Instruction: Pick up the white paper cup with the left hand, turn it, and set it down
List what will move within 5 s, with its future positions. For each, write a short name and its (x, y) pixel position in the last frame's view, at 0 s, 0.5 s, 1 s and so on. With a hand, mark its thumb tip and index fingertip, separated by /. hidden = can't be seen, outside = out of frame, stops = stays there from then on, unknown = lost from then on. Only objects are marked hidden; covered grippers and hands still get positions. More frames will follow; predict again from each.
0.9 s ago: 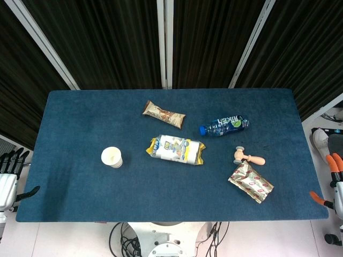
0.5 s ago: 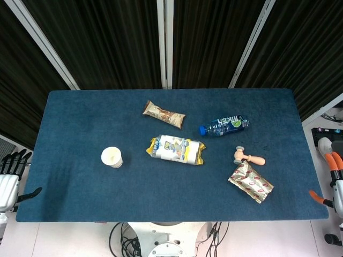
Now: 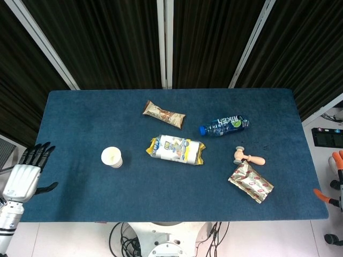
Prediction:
white paper cup: (112, 157) (112, 157) (112, 157) (112, 157) (113, 156) (125, 154) (122, 157) (120, 159) stops
left robot hand: (57, 183)/(55, 147) (93, 176)/(107, 144) (108, 170)/(122, 143) (116, 166)/(126, 146) (116, 164)/(123, 148) (122, 163)/(126, 145) (119, 166)/(121, 149) (114, 169)/(118, 143) (112, 172)/(122, 143) (116, 171)/(128, 151) (120, 168)/(132, 152)

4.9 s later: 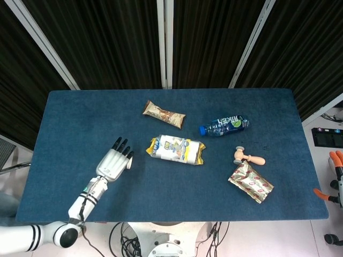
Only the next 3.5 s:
white paper cup: (120, 160) (120, 160) (129, 155) (123, 149) (115, 150) (113, 154) stops
left robot hand: (120, 168)/(132, 152) (121, 167)/(132, 152) (129, 166)/(137, 146) (125, 156)/(124, 136) (118, 157)/(114, 139) (116, 160)/(112, 142) (111, 160)/(101, 128) (66, 165)/(56, 132)

